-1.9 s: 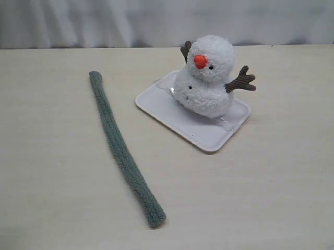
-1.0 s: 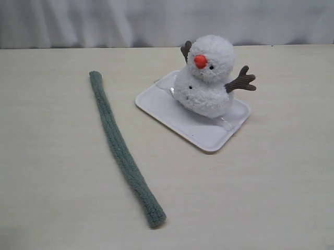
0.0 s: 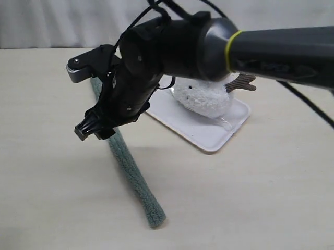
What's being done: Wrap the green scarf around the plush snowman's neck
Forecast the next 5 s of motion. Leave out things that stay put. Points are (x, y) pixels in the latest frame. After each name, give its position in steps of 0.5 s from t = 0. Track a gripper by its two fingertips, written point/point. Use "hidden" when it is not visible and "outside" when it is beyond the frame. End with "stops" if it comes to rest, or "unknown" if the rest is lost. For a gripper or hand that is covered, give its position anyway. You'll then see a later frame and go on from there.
green scarf: (122, 151) (123, 151) (124, 150) (141, 130) (183, 81) (195, 51) (209, 65) (209, 71) (210, 74) stops
robot's right gripper: (96, 137)/(122, 119) (99, 160)/(122, 144) (113, 156)/(127, 145) (123, 145)/(124, 143) (169, 36)/(172, 33) (212, 17)/(215, 15) (226, 36)/(229, 35) (228, 59)/(236, 55) (223, 63)/(243, 53) (218, 40)/(237, 34) (222, 43)/(224, 42)

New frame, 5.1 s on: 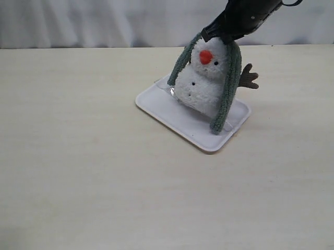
green scarf: (212, 73) (214, 66) (214, 72) (214, 73) (214, 73) (213, 74) (212, 76) (211, 76) (208, 76) (206, 77) (211, 77)
robot's right gripper: (224, 40)/(226, 39) (234, 30)/(236, 29) (235, 47)/(236, 46) (233, 50)/(251, 40) (236, 40)/(250, 34) (243, 66)/(245, 65) (226, 82)/(228, 82) (240, 56)/(242, 55) (238, 76)/(240, 75) (225, 81)/(227, 81) (235, 49)/(236, 48)

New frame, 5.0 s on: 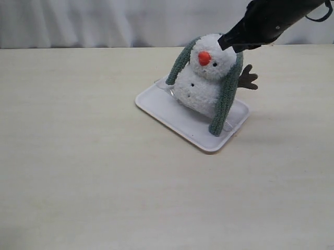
white plush snowman: (209, 77) (209, 77) (209, 77) (209, 78) (209, 77) (209, 77) (209, 77) (205, 81) (205, 86) stops
robot's right gripper: (235, 49)/(236, 48) (239, 34)/(249, 32) (235, 48)/(244, 46) (237, 65)/(239, 64) (238, 50)/(255, 45) (210, 38)/(237, 29) (208, 36)/(232, 28) (203, 58)/(212, 54) (211, 73)/(213, 72) (210, 68)/(212, 67) (210, 68)/(212, 67)

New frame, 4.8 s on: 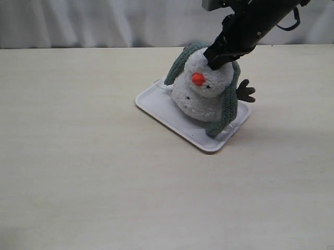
green scarf: (209, 81) (209, 81) (209, 81) (209, 81) (209, 81) (209, 81) (209, 81) (207, 83) (207, 84) (205, 84) (202, 85)
robot's left gripper: outside outside outside (16, 14)/(16, 14) (133, 47)/(141, 57) (160, 57)/(169, 71) (171, 58)/(179, 70) (175, 67)/(181, 80) (176, 77)/(178, 84) (178, 79)/(178, 79) (156, 77)/(156, 77)
robot's right gripper: (210, 68)/(212, 67) (210, 68)/(212, 67) (210, 68)/(212, 67) (210, 68)/(212, 67) (210, 65)/(212, 64) (211, 65)/(213, 64) (211, 66)/(213, 65) (202, 75)/(204, 74) stops

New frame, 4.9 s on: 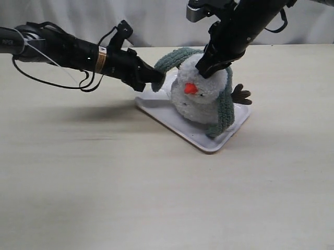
green scarf: (202, 84) (202, 88) (202, 92) (202, 92) (203, 90) (203, 91) (203, 94) (203, 96) (202, 94) (201, 92) (200, 91)
white plush snowman: (202, 89) (203, 88) (203, 88) (203, 87) (203, 87) (203, 87) (203, 87) (203, 87) (204, 85) (206, 81) (207, 80)
robot's left gripper: (162, 78)/(162, 78) (176, 93)/(176, 94) (164, 104)/(164, 104) (168, 108)/(175, 113) (156, 68)/(163, 83) (179, 96)/(179, 98) (185, 101)/(185, 102) (171, 104)/(171, 105) (174, 91)/(181, 108) (159, 79)/(166, 94) (167, 83)/(173, 101)
robot's right gripper: (203, 76)/(204, 74) (202, 74)/(204, 73) (202, 74)/(204, 72) (202, 74)/(204, 72) (202, 74)/(204, 72) (202, 73)/(204, 72) (202, 73)/(204, 72) (202, 73)/(204, 72) (201, 71)/(205, 69) (196, 42)/(213, 33) (221, 102)/(237, 98)

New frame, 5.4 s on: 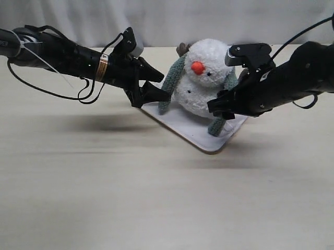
green scarf: (200, 91) (196, 93) (192, 96) (195, 98) (196, 99) (197, 95) (198, 95) (199, 94) (199, 98) (200, 94) (201, 94)
white plush snowman: (208, 79) (205, 81) (202, 84) (204, 84) (205, 84) (207, 81) (207, 80) (207, 80) (206, 82) (208, 79) (208, 79)
robot's left gripper: (164, 79)/(171, 97) (169, 86)/(176, 106) (178, 101)/(179, 104) (191, 117)/(191, 117) (190, 114)/(191, 120) (195, 110)/(196, 132) (198, 114)/(198, 136) (158, 95)/(162, 108) (146, 85)/(147, 87) (146, 85)/(147, 87) (148, 76)/(148, 77)
robot's right gripper: (214, 112)/(239, 108) (223, 111)/(225, 111) (197, 109)/(199, 109) (196, 106)/(201, 106) (188, 115)/(200, 114) (176, 112)/(201, 109) (182, 111)/(196, 109) (192, 106)/(194, 105) (193, 116)/(196, 115) (177, 127)/(209, 119) (198, 110)/(204, 107)

